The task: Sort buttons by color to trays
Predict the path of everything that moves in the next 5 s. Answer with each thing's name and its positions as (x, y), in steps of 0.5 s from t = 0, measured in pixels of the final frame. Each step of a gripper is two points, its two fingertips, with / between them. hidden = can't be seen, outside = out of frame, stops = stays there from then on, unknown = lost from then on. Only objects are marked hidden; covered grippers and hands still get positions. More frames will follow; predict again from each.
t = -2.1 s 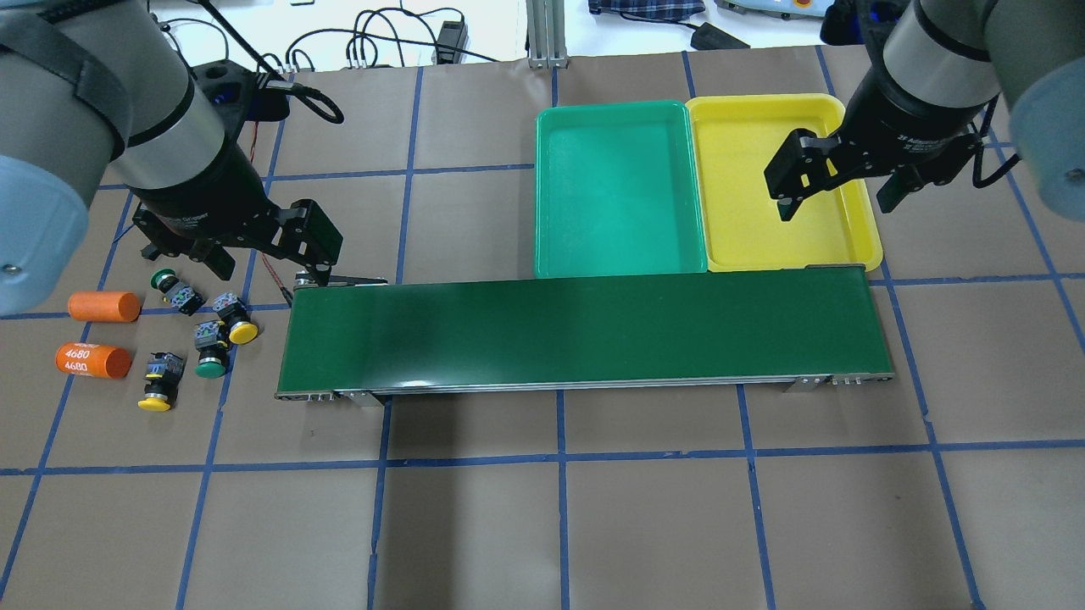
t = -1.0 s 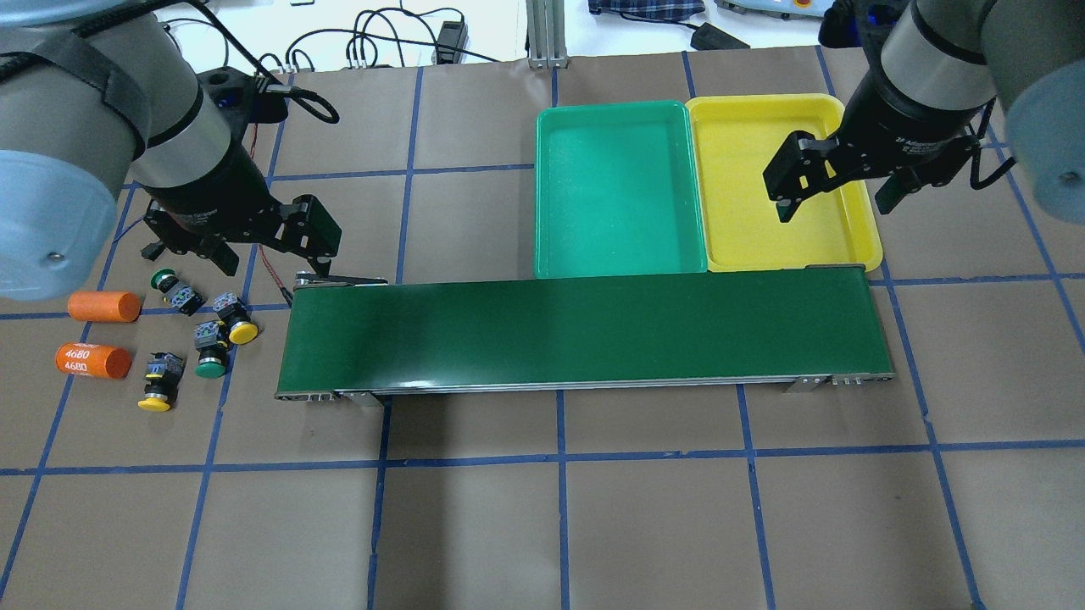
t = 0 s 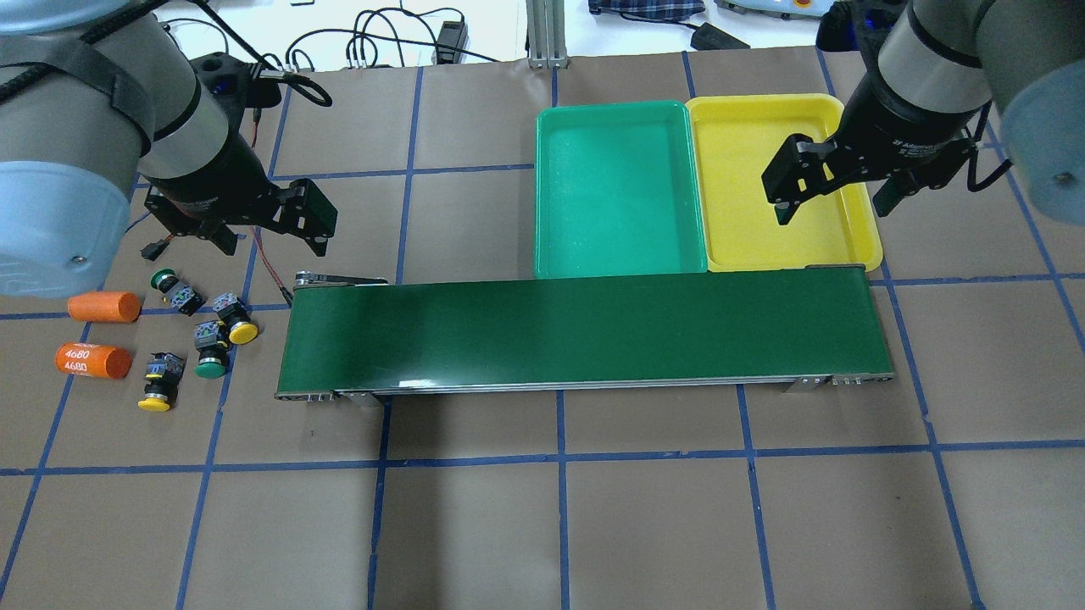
robot's left gripper: (238, 249)/(320, 250) (228, 264)/(311, 270) (135, 259)/(213, 264) (32, 262)/(104, 269) (33, 266)/(97, 270) (58, 283)/(116, 283) (72, 290)/(128, 290) (72, 291)/(127, 292) (74, 291)/(128, 295) (79, 295)/(131, 300) (84, 304)/(134, 309)
robot's right gripper: (782, 217)/(872, 210) (780, 217)/(869, 211) (779, 217)/(868, 210) (779, 217)/(868, 210) (779, 219)/(868, 212) (779, 215)/(868, 208) (779, 210)/(868, 202) (778, 210)/(865, 203) (777, 210)/(865, 202) (775, 215)/(863, 208) (725, 295)/(808, 287)

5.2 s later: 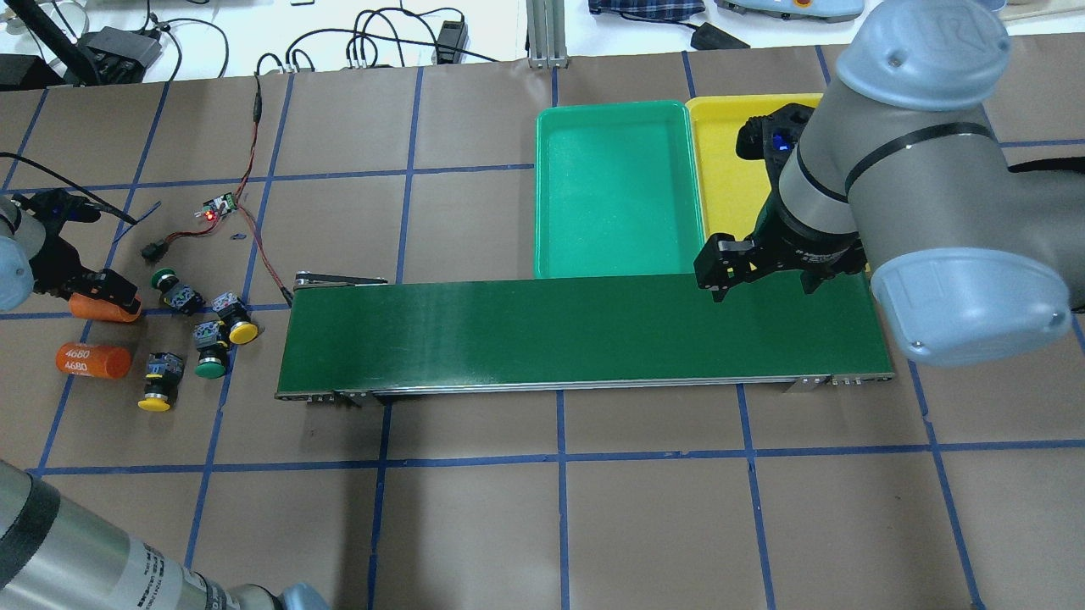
plain orange cylinder: (105, 307) (128, 266) (223, 249) (272, 285) (304, 308) (314, 317) (327, 320) (339, 316) (351, 315) (364, 315) (376, 315)
robot's left gripper: (86, 302)/(134, 308) (102, 257)/(154, 266) (212, 250)/(268, 251) (272, 296)/(327, 298) (283, 311)/(338, 310) (290, 320)/(346, 320) (272, 305)/(334, 306) (136, 277)/(204, 273) (59, 310)/(122, 310) (61, 330)/(117, 333) (56, 338)/(110, 345)
robot's right gripper: (718, 293)/(800, 286) (718, 284)/(801, 277) (723, 272)/(807, 266) (721, 261)/(806, 256) (717, 247)/(800, 242) (718, 227)/(801, 222) stops

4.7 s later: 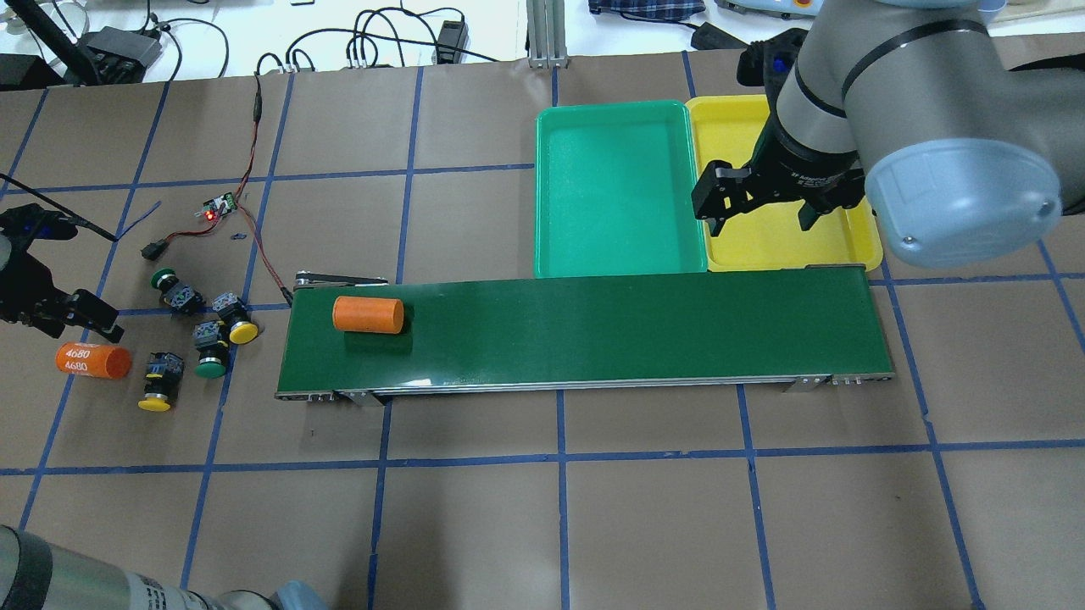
plain orange cylinder: (368, 315) (380, 315) (394, 314) (407, 313) (419, 315) (431, 322) (445, 324) (459, 324) (473, 323) (487, 322) (500, 322)
orange cylinder marked 4680: (93, 361) (93, 361) (93, 361) (93, 361) (93, 361) (90, 358) (103, 299) (196, 267) (265, 276) (295, 300) (320, 318)
robot's left gripper: (62, 333)/(116, 337) (54, 340)/(108, 348) (59, 344)/(110, 353) (65, 348)/(116, 357) (68, 355)/(118, 364) (67, 358)/(114, 367) (64, 310)/(113, 317) (166, 256)/(224, 254) (252, 290)/(310, 286) (276, 315)/(332, 312) (289, 324)/(348, 321)

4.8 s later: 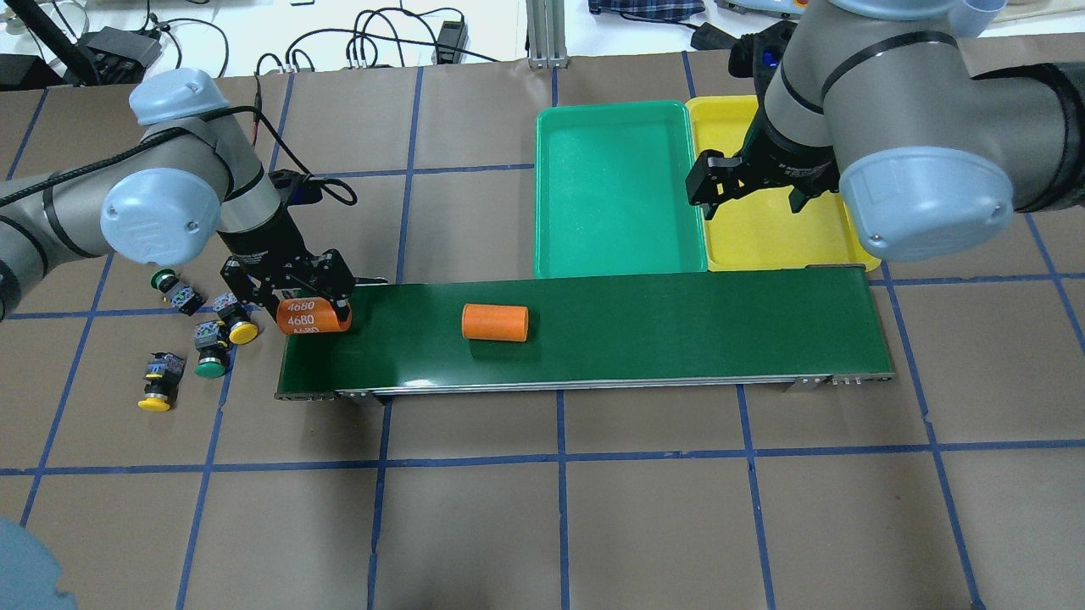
plain orange cylinder: (495, 322) (508, 322) (522, 322) (535, 321) (549, 320) (563, 320) (578, 320) (593, 320) (607, 319) (621, 319) (636, 318)
orange cylinder marked 4680: (314, 315) (329, 321) (344, 326) (357, 327) (371, 327) (384, 327) (398, 327) (412, 327) (426, 327) (441, 326) (454, 325)
green push button: (176, 291) (176, 291) (176, 291) (176, 291) (176, 291) (176, 291) (172, 289) (167, 287) (227, 284) (276, 298) (302, 324)
robot's left gripper: (286, 321)/(342, 318) (284, 316)/(345, 313) (203, 263)/(267, 255) (145, 248)/(207, 237) (136, 267)/(194, 254) (145, 293)/(199, 278) (159, 298)/(196, 288) (159, 281)/(179, 276) (211, 261)/(233, 259) (284, 296)/(305, 296) (295, 314)/(316, 315)

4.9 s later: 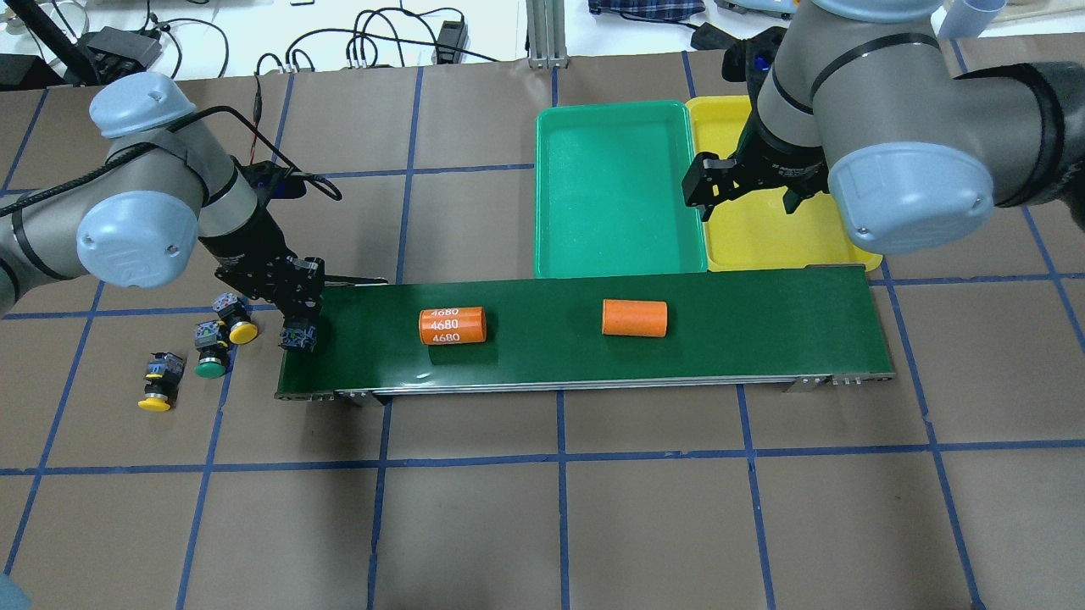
plain orange cylinder: (634, 319) (647, 318) (660, 317) (674, 317) (687, 317) (700, 316) (713, 315) (726, 315) (739, 314) (752, 314) (765, 313)
orange cylinder marked 4680: (453, 325) (466, 325) (479, 325) (491, 325) (504, 324) (517, 324) (530, 324) (543, 323) (556, 323) (569, 322) (581, 322)
green push button: (300, 324) (314, 324) (328, 325) (341, 325) (353, 325) (366, 325) (379, 325) (391, 325) (403, 324) (415, 324) (427, 324)
yellow push button: (161, 381) (161, 381) (161, 381) (161, 381) (161, 381) (160, 380) (158, 377) (189, 366) (234, 352) (280, 337) (298, 331)
robot's left gripper: (295, 313)/(315, 314) (284, 312)/(326, 313) (206, 276)/(269, 275) (122, 314)/(181, 311) (134, 351)/(189, 351) (137, 364)/(189, 364) (152, 371)/(175, 370) (160, 328)/(181, 327) (240, 290)/(261, 286) (285, 318)/(306, 314) (291, 321)/(311, 318)
robot's right gripper: (705, 214)/(783, 208) (705, 215)/(782, 209) (705, 215)/(782, 209) (704, 209)/(781, 203) (703, 205)/(779, 198) (703, 197)/(780, 191) (703, 175)/(781, 168) (699, 174)/(777, 168) (696, 176)/(774, 172) stops

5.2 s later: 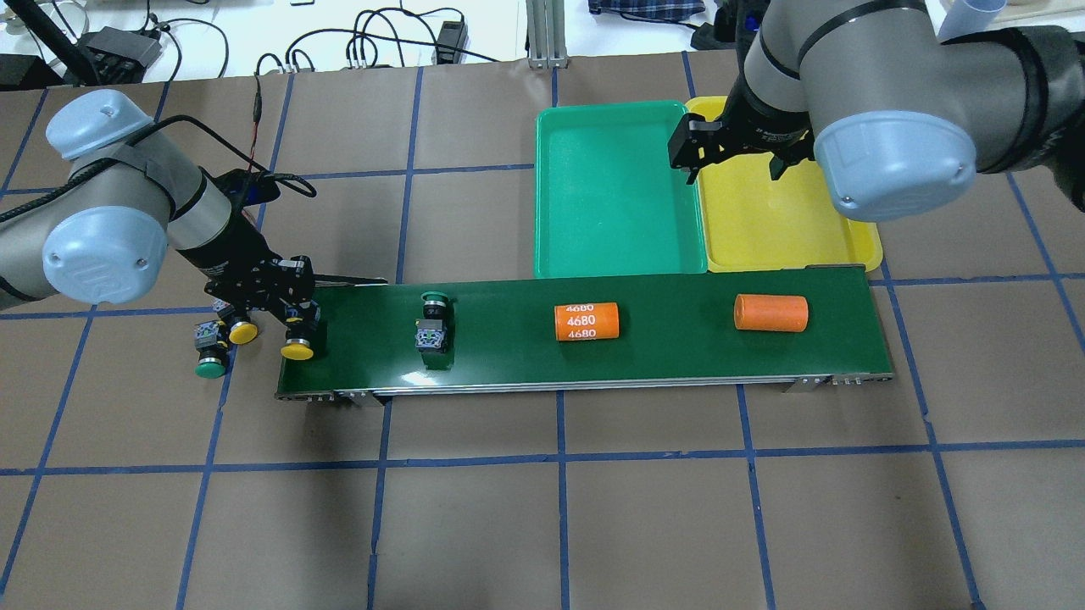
plain orange cylinder: (771, 313) (784, 312) (797, 311) (810, 310) (824, 310) (836, 310) hidden hidden hidden hidden hidden
orange cylinder marked 4680: (587, 322) (599, 321) (612, 320) (625, 320) (639, 320) (652, 319) (665, 319) (680, 319) (692, 319) (708, 317) (722, 315)
green push button: (432, 324) (445, 323) (457, 322) (469, 320) (483, 320) (496, 320) (508, 320) (522, 320) (535, 319) (547, 312) (568, 285)
yellow push button: (300, 330) (317, 329) (332, 329) (344, 329) (358, 329) (370, 329) (384, 328) (397, 327) (410, 327) (425, 325) (439, 325)
green push button: (210, 349) (210, 349) (210, 349) (210, 349) (210, 349) (210, 349) (209, 350) (199, 348) (181, 327) (211, 294) (284, 291)
robot's left gripper: (292, 319)/(312, 316) (269, 308)/(319, 300) (208, 268)/(271, 259) (148, 287)/(210, 279) (153, 332)/(211, 321) (169, 345)/(220, 335) (176, 348)/(226, 338) (190, 349)/(220, 343) (177, 327)/(202, 322) (203, 287)/(231, 284) (284, 285)/(312, 283)
robot's right gripper: (691, 177)/(768, 173) (690, 177)/(768, 174) (689, 179)/(766, 176) (642, 201)/(718, 202) (568, 229)/(639, 227) (520, 271)/(588, 269) (485, 286)/(549, 282) (496, 312)/(557, 307) (519, 335)/(570, 331) (535, 327)/(563, 325) (550, 302)/(579, 299)

